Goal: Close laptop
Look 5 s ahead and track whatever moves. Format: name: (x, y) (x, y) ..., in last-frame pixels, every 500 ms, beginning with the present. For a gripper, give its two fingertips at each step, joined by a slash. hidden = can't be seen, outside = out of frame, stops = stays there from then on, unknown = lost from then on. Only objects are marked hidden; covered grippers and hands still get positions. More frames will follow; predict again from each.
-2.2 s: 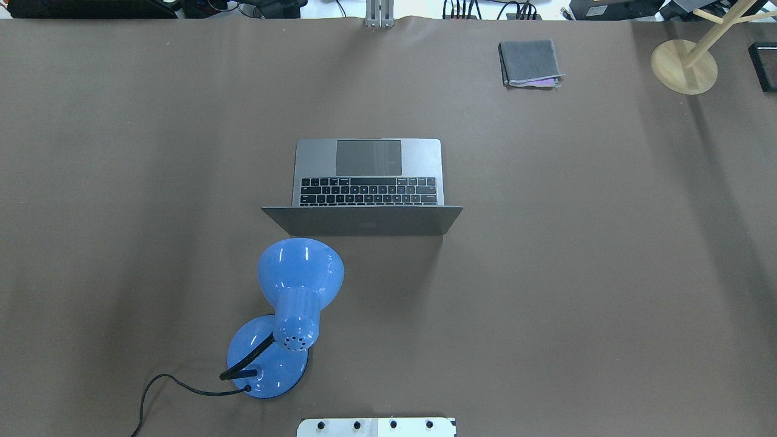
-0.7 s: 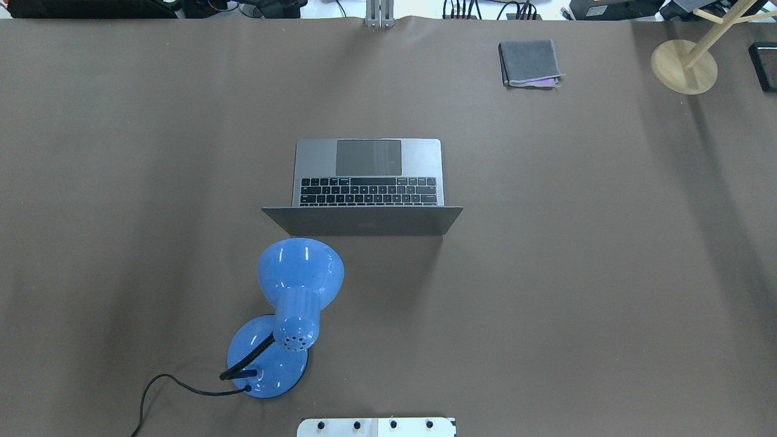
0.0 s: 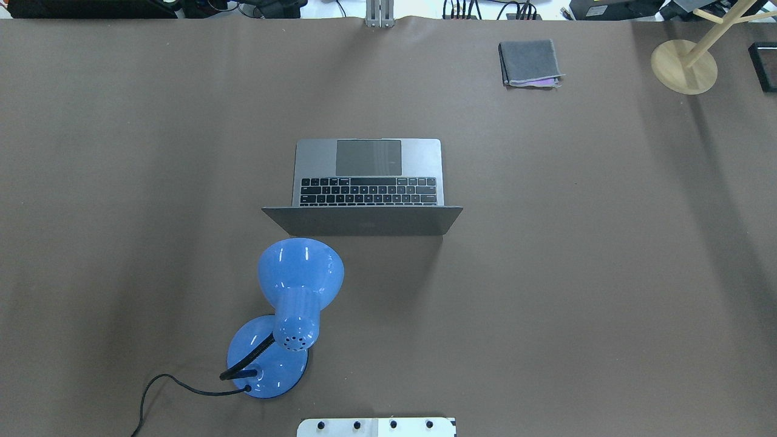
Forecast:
robot's left gripper: outside outside outside outside outside outside/(11, 84) (85, 138)/(129, 115) (143, 187)/(187, 168) (184, 244)/(220, 233) (216, 264)/(235, 259) (243, 275)/(257, 270)
robot's right gripper: outside outside outside outside outside (715, 108)/(758, 107) (626, 142)/(669, 150) (557, 198)/(598, 210) (514, 246)/(556, 257) (491, 275)/(522, 280) (467, 288)/(482, 291)

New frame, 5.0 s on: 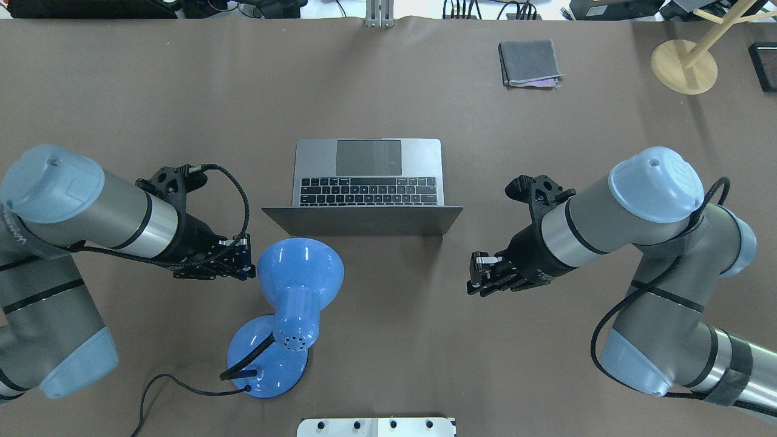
robot's left gripper: (243, 275)/(257, 270) (273, 270)/(273, 270) (293, 263)/(293, 263) (303, 260)/(303, 260) (304, 237)/(304, 237) (307, 195)/(307, 195) (307, 179)/(307, 179) (312, 174)/(312, 174) (315, 164)/(315, 164) (309, 160)/(309, 160) (312, 151)/(312, 151)
robot's right gripper: (467, 288)/(482, 291) (456, 288)/(456, 288) (441, 274)/(441, 274) (425, 247)/(425, 247) (423, 218)/(423, 218) (421, 201)/(421, 201) (404, 173)/(404, 173) (402, 155)/(402, 155) (403, 152)/(403, 152) (404, 153)/(404, 153) (403, 140)/(403, 140)

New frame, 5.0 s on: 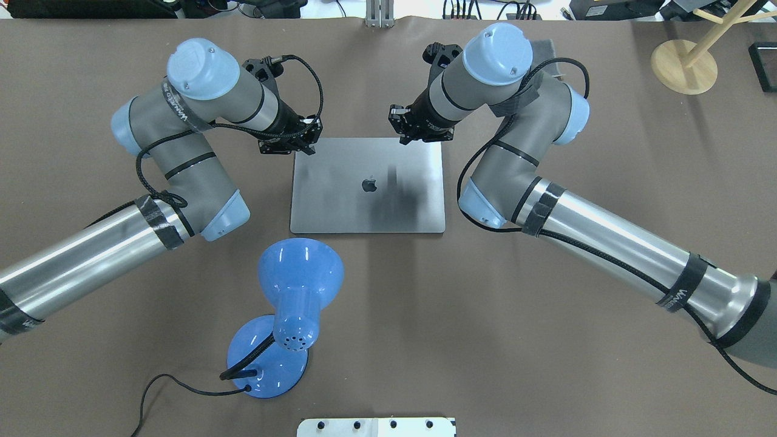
robot's left gripper: (312, 151)/(312, 151) (256, 134)/(288, 120) (102, 97)/(153, 86) outside outside outside outside outside outside outside outside
robot's right gripper: (403, 140)/(403, 140) (425, 116)/(448, 124) (529, 110)/(578, 115) (652, 98)/(704, 100) (744, 119)/outside (770, 139)/outside outside outside outside stops

